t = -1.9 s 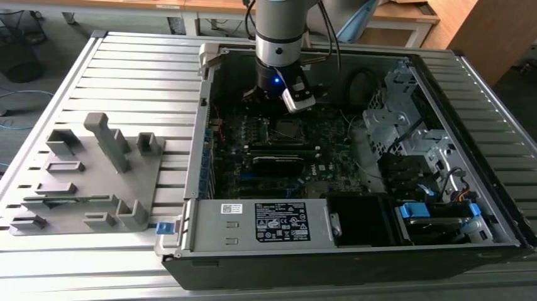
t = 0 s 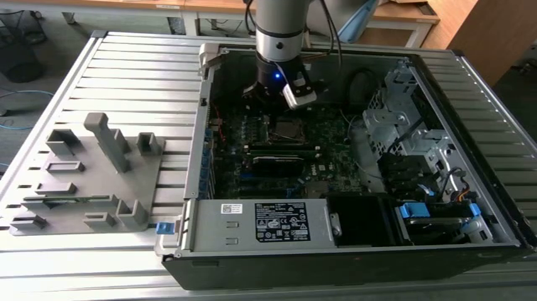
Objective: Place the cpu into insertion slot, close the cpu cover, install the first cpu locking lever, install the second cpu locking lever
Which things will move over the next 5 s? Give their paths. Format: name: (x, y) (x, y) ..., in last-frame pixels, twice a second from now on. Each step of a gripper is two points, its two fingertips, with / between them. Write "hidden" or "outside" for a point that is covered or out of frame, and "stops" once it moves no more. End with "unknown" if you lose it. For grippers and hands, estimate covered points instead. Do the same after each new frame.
gripper: (273, 133)/(273, 133) (274, 131)/(273, 131) (274, 130)/(273, 130) (274, 130)/(273, 130) (275, 130)/(275, 130) (279, 130)/(279, 130) (283, 130)/(283, 130) (286, 130)/(286, 130) stops

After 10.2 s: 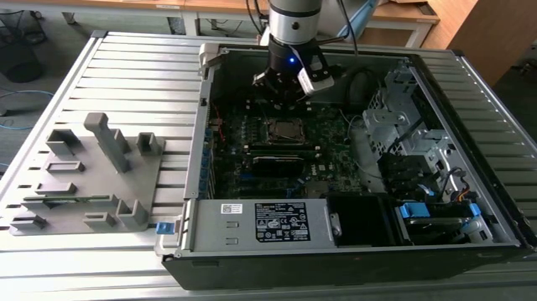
gripper: (282, 126)/(282, 126) (279, 126)/(278, 126) (277, 126)/(277, 126) (277, 126)/(277, 126) (277, 126)/(277, 126) (278, 124)/(277, 124) (278, 123)/(277, 123) (277, 123)/(277, 123) (271, 123)/(271, 123) (266, 123)/(266, 123) (266, 123)/(266, 123)

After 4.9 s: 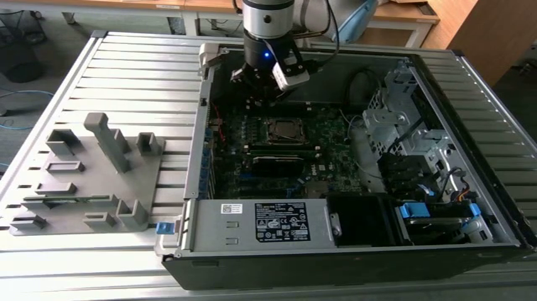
gripper: (266, 123)/(266, 123) (266, 122)/(266, 122) (266, 122)/(265, 122) (262, 122)/(262, 122) (258, 122)/(258, 122) (258, 122)/(258, 122) (257, 120)/(257, 120) (256, 119)/(256, 119) (254, 118)/(253, 118) stops

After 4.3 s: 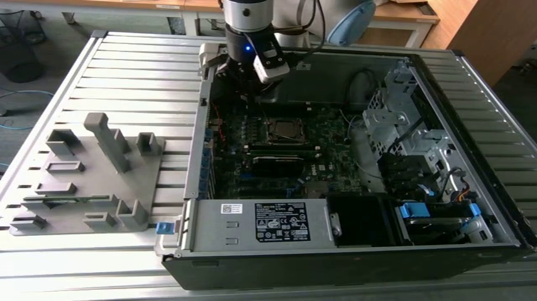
gripper: (253, 118)/(252, 118) (252, 117)/(252, 117) (252, 115)/(251, 115) (252, 114)/(251, 114) (252, 113)/(251, 113) (252, 112)/(251, 112) (251, 112)/(251, 112) (251, 112)/(251, 112) (251, 111)/(251, 111) stops

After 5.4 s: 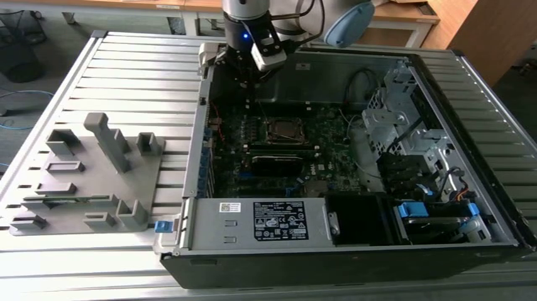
metal cpu locking lever: (262, 107) (262, 107) (262, 107) (263, 106) (265, 105) (270, 107) (275, 108) (279, 110) stops
gripper: (252, 105)/(252, 105) (252, 106)/(251, 106) (252, 106)/(252, 106) (256, 107)/(256, 107) (261, 108)/(261, 108) (268, 109)/(268, 109) (271, 109)/(271, 109) stops

